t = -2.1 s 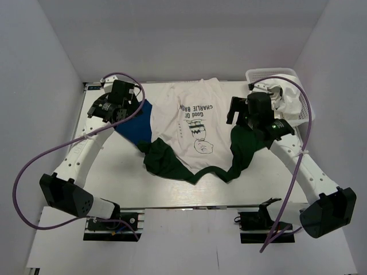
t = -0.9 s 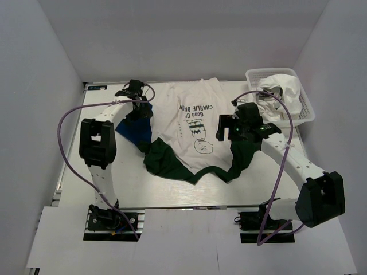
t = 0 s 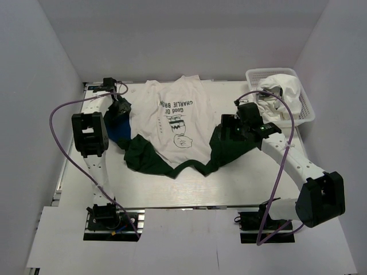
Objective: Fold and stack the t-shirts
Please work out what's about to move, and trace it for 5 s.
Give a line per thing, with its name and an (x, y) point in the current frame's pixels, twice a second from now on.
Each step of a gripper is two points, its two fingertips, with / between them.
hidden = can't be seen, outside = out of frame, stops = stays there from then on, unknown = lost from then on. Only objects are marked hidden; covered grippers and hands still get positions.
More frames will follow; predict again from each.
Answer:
white and green printed t-shirt: (181, 130) (176, 130) (175, 130) (201, 148) (207, 149) stops
folded blue t-shirt: (122, 121) (119, 120) (118, 120) (119, 120) (117, 115) (114, 107) (113, 106) (113, 106) (111, 107) stops
robot's left gripper: (114, 125)/(127, 116) (108, 124)/(122, 114) (108, 124)/(121, 114) (107, 124)/(120, 114) (106, 119)/(116, 107) (101, 111)/(108, 98) (102, 110)/(111, 96) (102, 105)/(117, 97) (116, 99)/(132, 101) (114, 104)/(129, 107) (114, 102)/(128, 96)
robot's right gripper: (220, 135)/(237, 135) (186, 126)/(201, 122) (189, 135)/(193, 133) (223, 144)/(226, 144) (207, 129)/(225, 125) (204, 120)/(223, 117) (202, 121)/(221, 117) (203, 125)/(222, 121) (205, 129)/(223, 124) (205, 129)/(223, 125) (208, 129)/(226, 125)

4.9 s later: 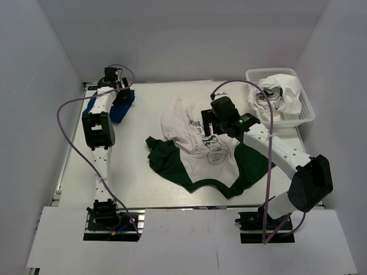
white and green printed t-shirt: (208, 150) (208, 150) (208, 150) (208, 150) (208, 150) (208, 150) (208, 149) (208, 138) (197, 103) (181, 85) (188, 129)
folded blue t-shirt: (110, 105) (106, 103) (102, 103) stops
robot's left gripper: (115, 102)/(129, 97) (109, 102)/(122, 94) (105, 101)/(118, 93) (105, 84)/(119, 75) (146, 127)/(163, 122) (137, 174)/(156, 170) (148, 165)/(165, 162) (163, 151)/(163, 151) (161, 51)/(161, 51) (113, 41)/(113, 41) (161, 161)/(163, 161)
robot's right gripper: (207, 129)/(226, 125) (210, 130)/(228, 126) (209, 129)/(227, 125) (205, 127)/(223, 123) (219, 143)/(238, 145) (230, 181)/(249, 186) (228, 183)/(245, 188) (235, 175)/(235, 175) (223, 55)/(223, 55) (236, 47)/(236, 47) (232, 126)/(238, 125)

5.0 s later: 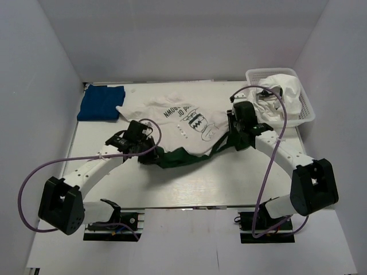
white and green printed t-shirt: (188, 132) (189, 139) (189, 140) (191, 145) (187, 166) (187, 167) (187, 167) (186, 166) (179, 170) stops
robot's left gripper: (161, 162)/(163, 161) (161, 149)/(179, 147) (154, 115)/(170, 111) (140, 142)/(156, 137) (141, 179)/(160, 172) (128, 138)/(144, 131) (134, 139)/(144, 135) (139, 139)/(139, 139) (137, 139)/(137, 139) (126, 137)/(139, 132) (136, 159)/(147, 154)
robot's right gripper: (232, 126)/(238, 125) (224, 121)/(242, 119) (201, 150)/(216, 148) (216, 162)/(233, 160) (227, 155)/(244, 156) (220, 110)/(237, 109) (225, 125)/(236, 124) (228, 113)/(228, 113) (212, 150)/(216, 148) (203, 131)/(220, 125) (202, 134)/(217, 132)

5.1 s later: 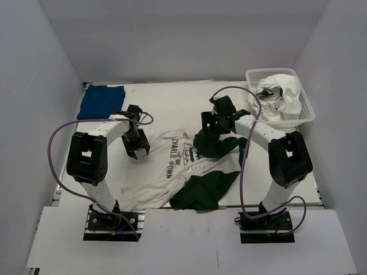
white and green printed t-shirt: (179, 170) (179, 169) (179, 166) (179, 161) (177, 155) (177, 155) (176, 153) (176, 149) stops
robot's left gripper: (137, 159)/(148, 154) (143, 151)/(145, 150) (144, 145)/(144, 145) (140, 108)/(140, 108) (130, 114)/(143, 104) (143, 121)/(157, 112) (142, 121)/(156, 114) (141, 113)/(154, 104) (142, 109)/(154, 100) (139, 115)/(155, 109) (128, 134)/(145, 128)
robot's right gripper: (202, 134)/(216, 133) (205, 135)/(206, 135) (208, 132)/(208, 132) (221, 104)/(221, 104) (207, 99)/(223, 95) (212, 105)/(227, 106) (212, 108)/(226, 111) (214, 91)/(226, 95) (219, 82)/(231, 88) (199, 82)/(214, 82) (210, 139)/(226, 141)

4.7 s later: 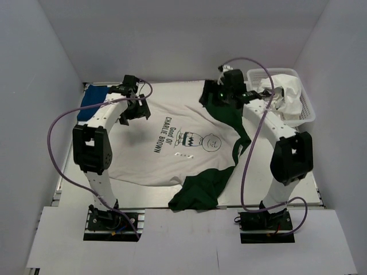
white and green printed t-shirt: (175, 146) (175, 146) (188, 132) (189, 132) (190, 132) (191, 134) (193, 138) stops
robot's left gripper: (129, 124)/(146, 119) (128, 138)/(145, 132) (132, 133)/(148, 127) (131, 130)/(148, 124) (133, 153)/(150, 146) (134, 156)/(150, 149) (133, 156)/(149, 149) (133, 156)/(149, 149) (132, 156)/(148, 149) (132, 156)/(148, 149) (130, 152)/(147, 145)
robot's right gripper: (200, 101)/(216, 102) (213, 140)/(229, 142) (215, 108)/(230, 110) (211, 116)/(227, 117) (225, 166)/(242, 172) (241, 169)/(241, 169) (243, 177)/(260, 191) (231, 162)/(250, 166) (252, 187)/(252, 187) (235, 192)/(255, 199) (223, 163)/(242, 167)

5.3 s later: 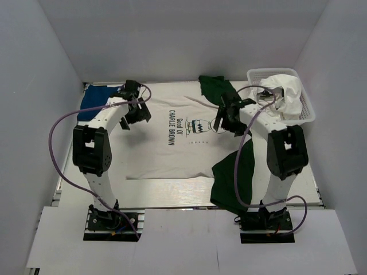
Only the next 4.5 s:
white and green printed t-shirt: (193, 140) (192, 138) (192, 134) (189, 130) (187, 126) (187, 126) (187, 126) (189, 131) (191, 135) (190, 130)
robot's left gripper: (130, 129)/(146, 122) (136, 121)/(152, 116) (130, 117)/(144, 111) (132, 108)/(147, 103) (121, 128)/(137, 118) (120, 171)/(135, 160) (129, 166)/(129, 166) (129, 166)/(129, 166) (126, 169)/(126, 169) (128, 153)/(128, 153)
robot's right gripper: (218, 131)/(235, 135) (219, 112)/(235, 115) (211, 100)/(225, 102) (210, 98)/(224, 99) (211, 107)/(228, 108) (225, 160)/(242, 162) (227, 179)/(244, 183) (235, 191)/(235, 191) (237, 202)/(237, 202) (230, 169)/(230, 169)

